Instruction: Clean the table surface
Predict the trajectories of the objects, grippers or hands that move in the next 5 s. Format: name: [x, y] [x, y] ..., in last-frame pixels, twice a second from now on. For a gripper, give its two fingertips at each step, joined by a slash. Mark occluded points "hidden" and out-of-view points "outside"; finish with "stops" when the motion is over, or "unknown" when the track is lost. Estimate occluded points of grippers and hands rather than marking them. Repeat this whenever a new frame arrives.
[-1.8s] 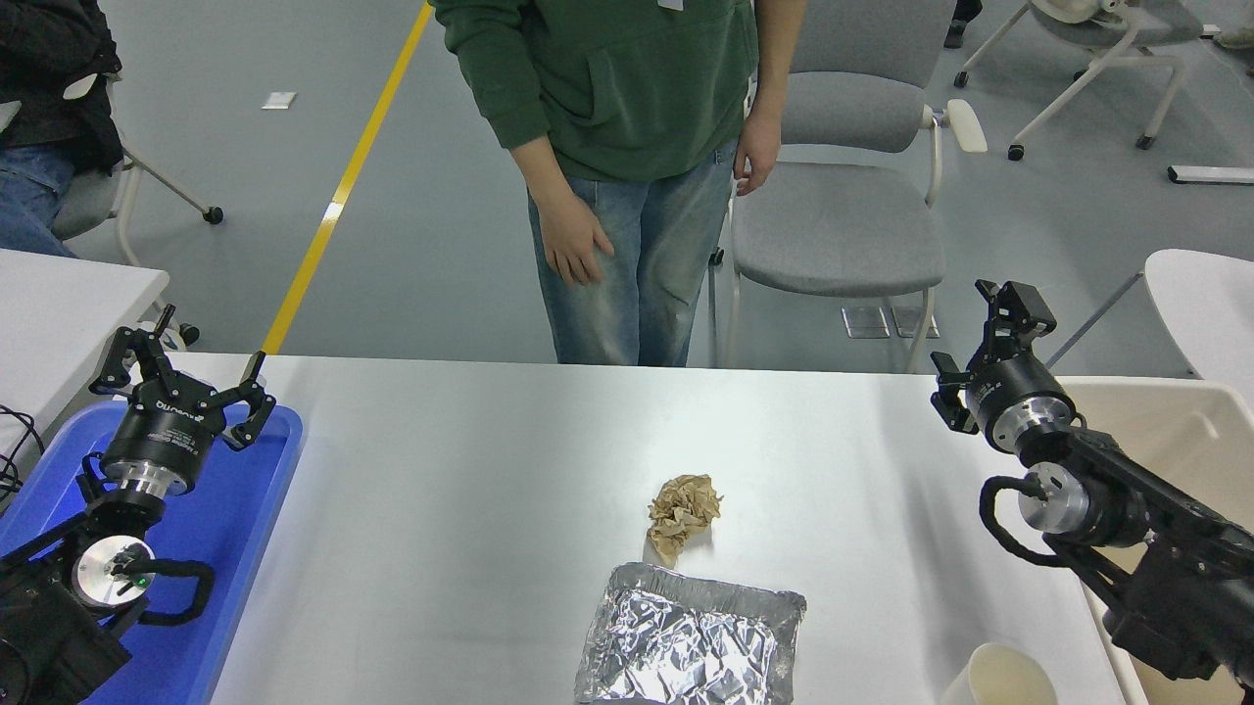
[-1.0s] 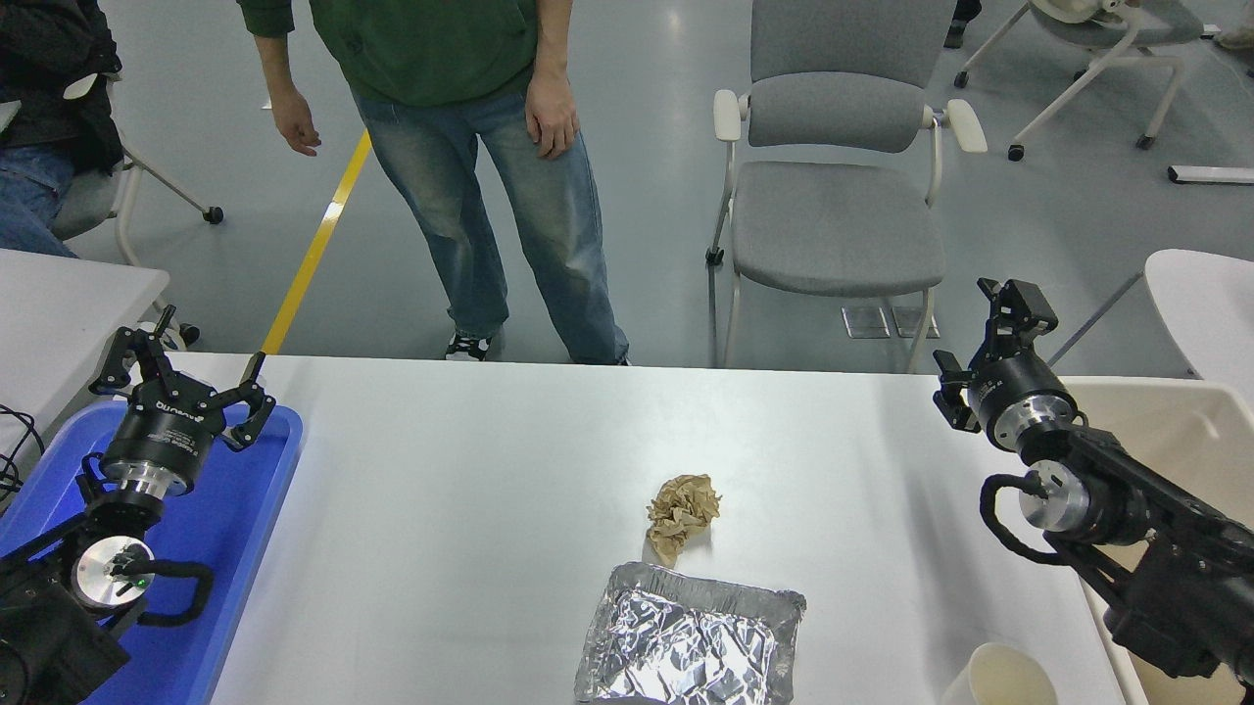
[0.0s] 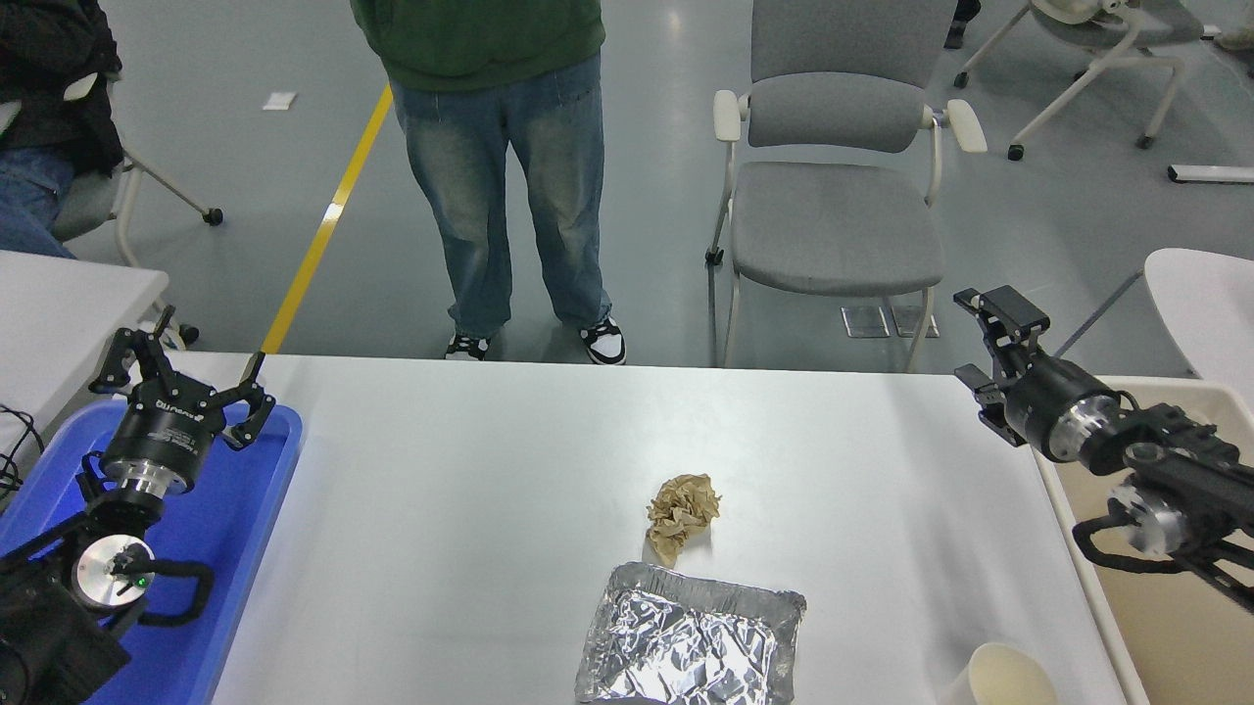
white paper cup: [995, 685] [995, 685] [995, 685] [995, 685] [995, 685] [995, 685] [995, 685] [1006, 683] [1083, 632] [1175, 558] [1222, 514]
robot's right gripper: [959, 294]/[960, 361] [982, 443]/[1035, 473] [1063, 606]/[1135, 606] [1079, 694]/[1152, 689] [1038, 702]/outside [992, 695]/[1058, 703] [983, 696]/[983, 696] [1014, 699]/[1014, 699] [1080, 661]/[1080, 661] [1207, 556]/[1207, 556] outside

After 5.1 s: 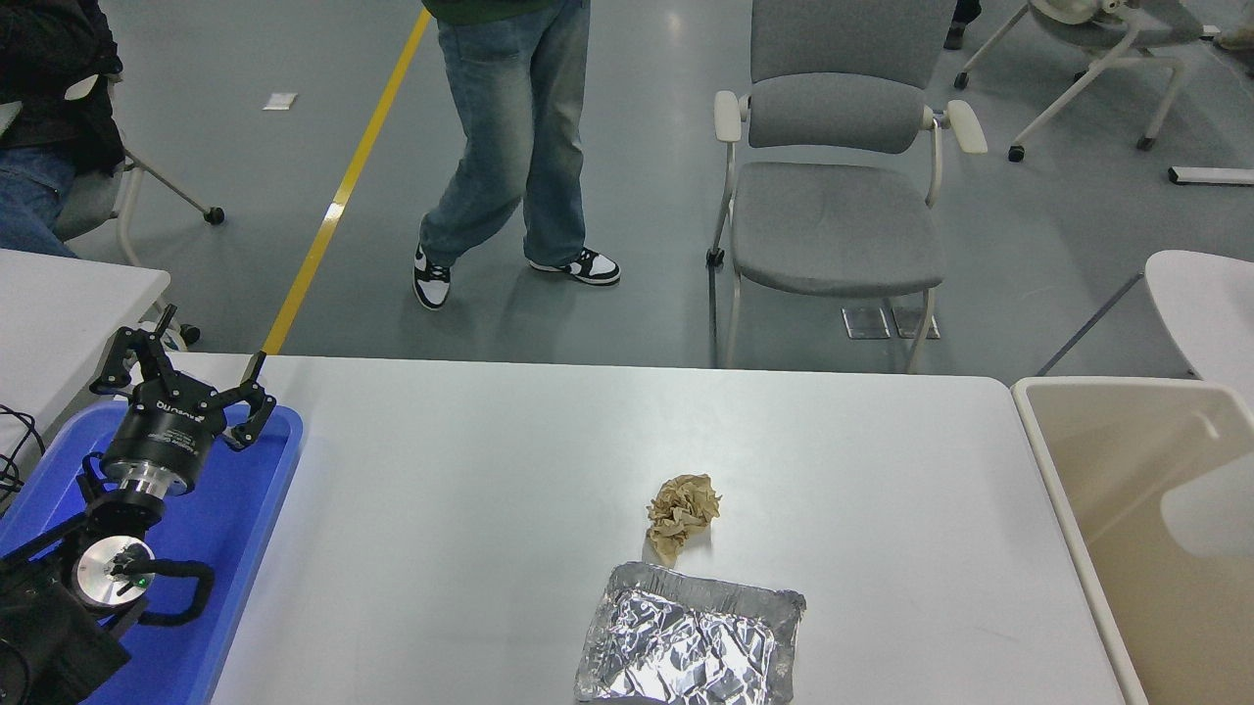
white paper cup: [1230, 505] [1227, 436] [1238, 452] [1203, 502] [1158, 527] hidden hidden hidden hidden hidden hidden
robot's right gripper: outside outside outside [1216, 514]/[1216, 514] [1161, 502]/[1225, 564] [1169, 485]/[1227, 549] [1163, 407]/[1175, 480] [1034, 327]/[1018, 402] [890, 331]/[861, 404] [845, 331]/[810, 400] [874, 319]/[833, 384]

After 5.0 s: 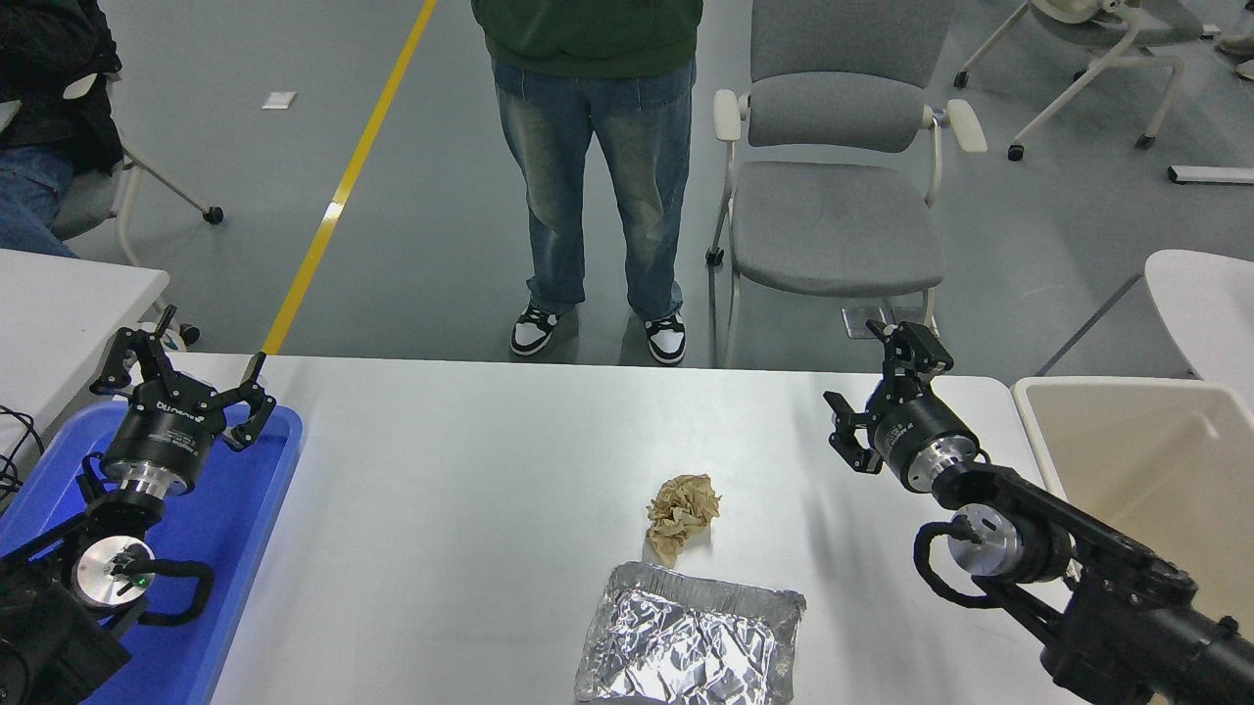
aluminium foil tray: [690, 644] [690, 644] [690, 644] [690, 644] [690, 644] [690, 644] [690, 644] [699, 650] [717, 651] [765, 613] [907, 514]
robot's right gripper: [874, 319]/[833, 384] [864, 328]/[843, 397] [847, 503]/[888, 539] [860, 682]/[914, 681] [803, 680]/[861, 683] [760, 673]/[820, 676] [740, 669]/[793, 670] [770, 671]/[770, 671] [791, 665]/[791, 665] [836, 634]/[836, 634] [1012, 528]/[1012, 528]

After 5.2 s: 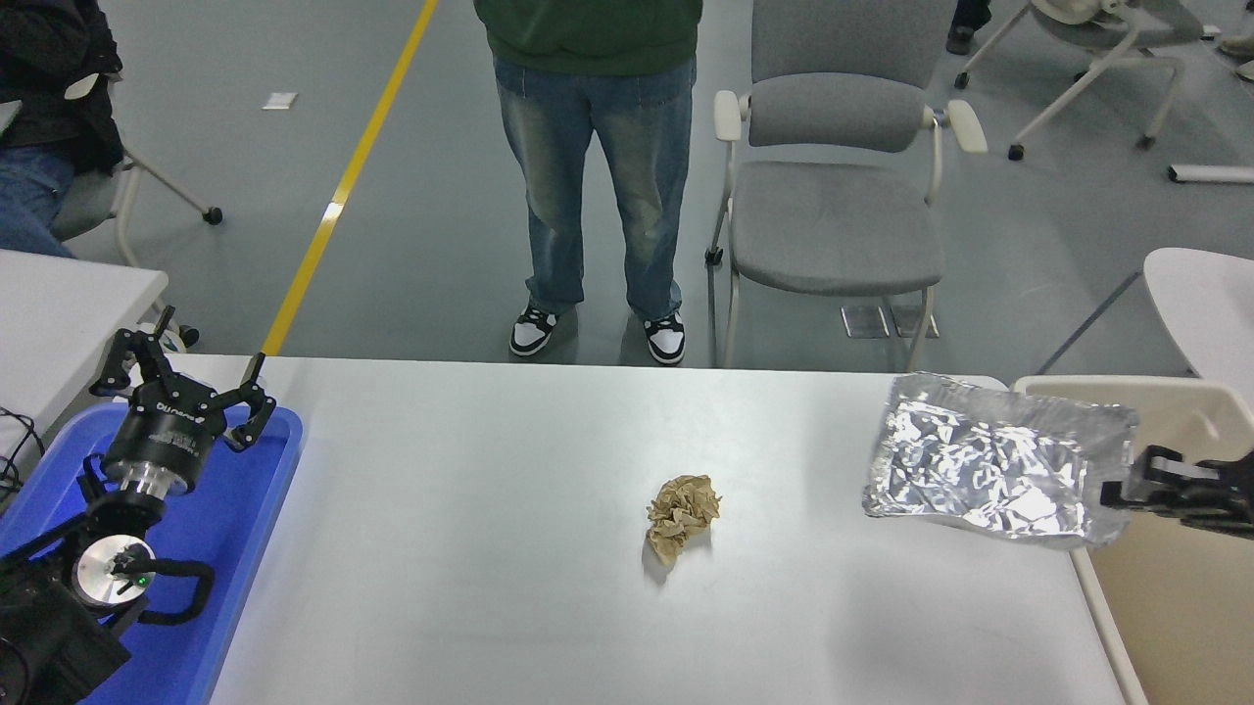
aluminium foil tray: [999, 460] [1100, 402] [1166, 332] [1198, 352] [1212, 450] [1176, 503] [1170, 513] hidden hidden hidden hidden
robot's right gripper: [1095, 489]/[1095, 489] [1202, 438]/[1202, 438] outside outside outside [1234, 577]/[1234, 577] [1213, 550]/outside outside [1156, 355]/[1160, 433] [958, 307]/[932, 379] [873, 305]/[825, 367]

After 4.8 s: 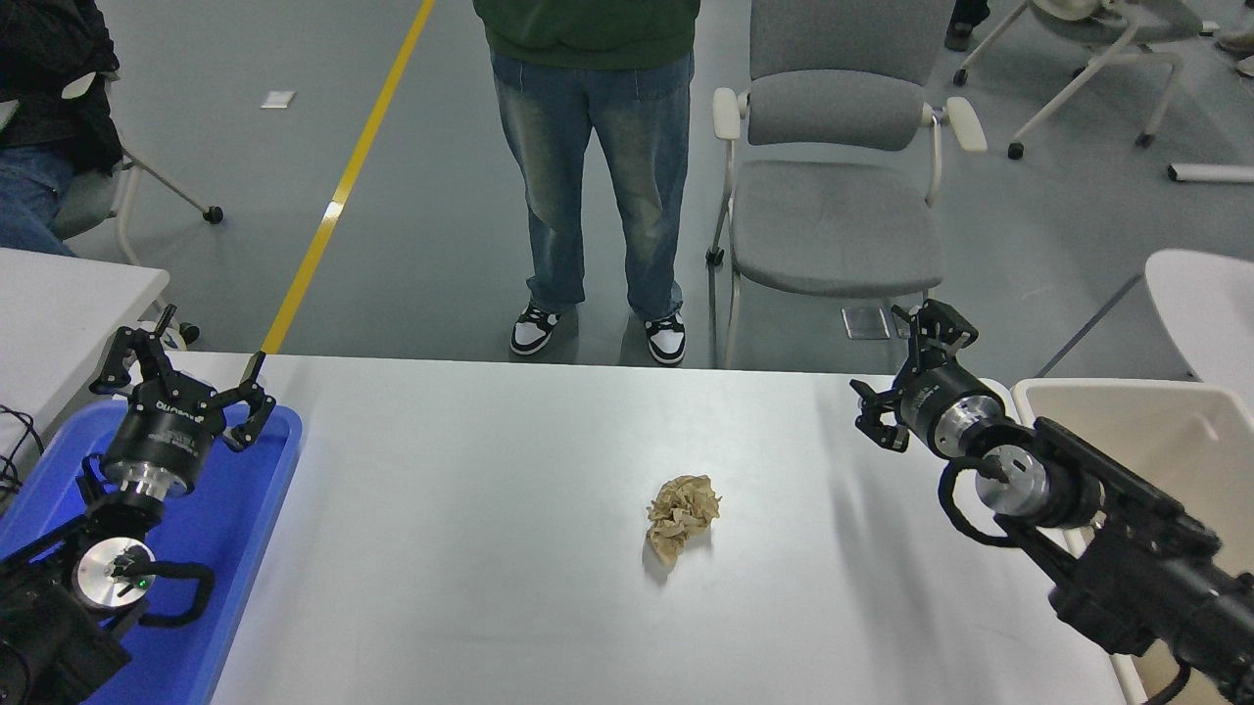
robot's right gripper: [891, 305]/[849, 371] [867, 306]/[816, 366] [857, 327]/[835, 395] [793, 373]/[825, 426] [709, 453]/[769, 467] [665, 493]/[729, 490] [653, 495]/[718, 488] [668, 494]/[732, 489] [658, 497]/[722, 501] [666, 517]/[696, 520] [681, 525]/[681, 525]

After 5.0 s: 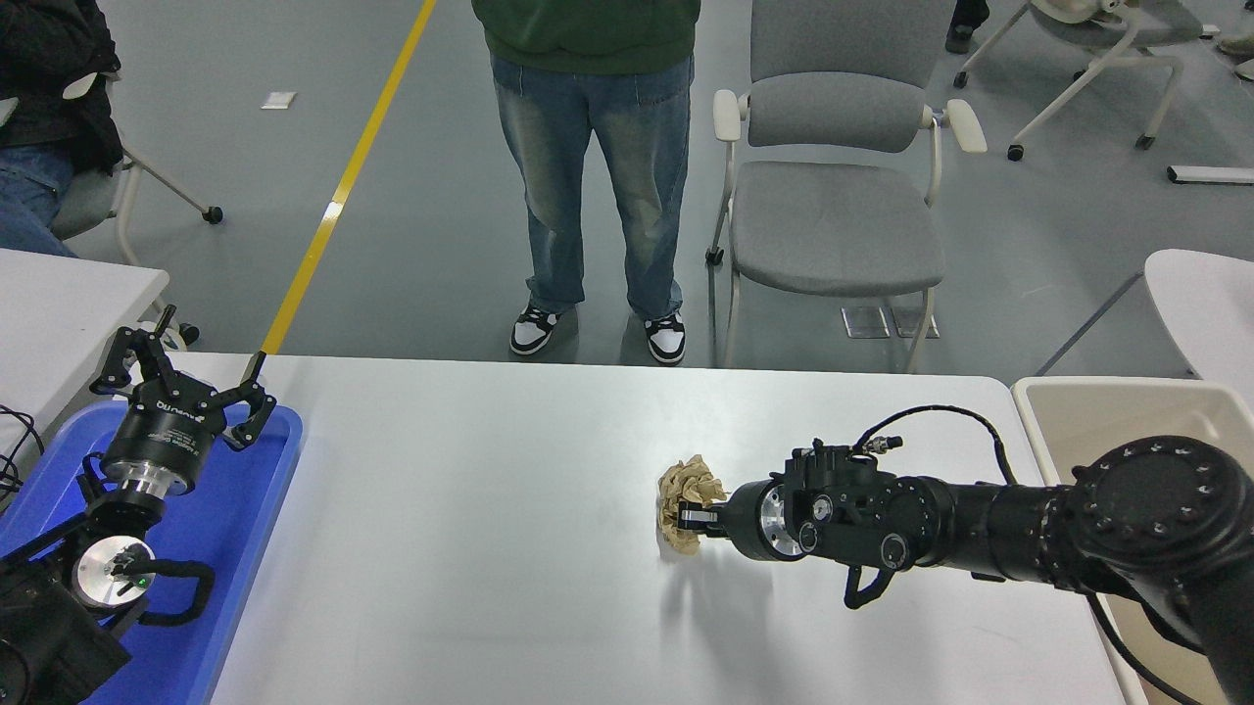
crumpled brown paper: [690, 501] [663, 486] [754, 438] [982, 369] [1102, 349] [1192, 382] [1233, 467] [1230, 527] hidden hidden hidden
robot's right gripper: [681, 525]/[681, 525] [655, 511]/[655, 511] [769, 452]/[769, 452] [971, 389]/[971, 389] [1094, 375]/[1094, 375] [1201, 383]/[1201, 383] outside [1217, 534]/[1217, 534] [1158, 527]/[1218, 596] [1165, 465]/[1202, 539] [1053, 334]/[1037, 406]

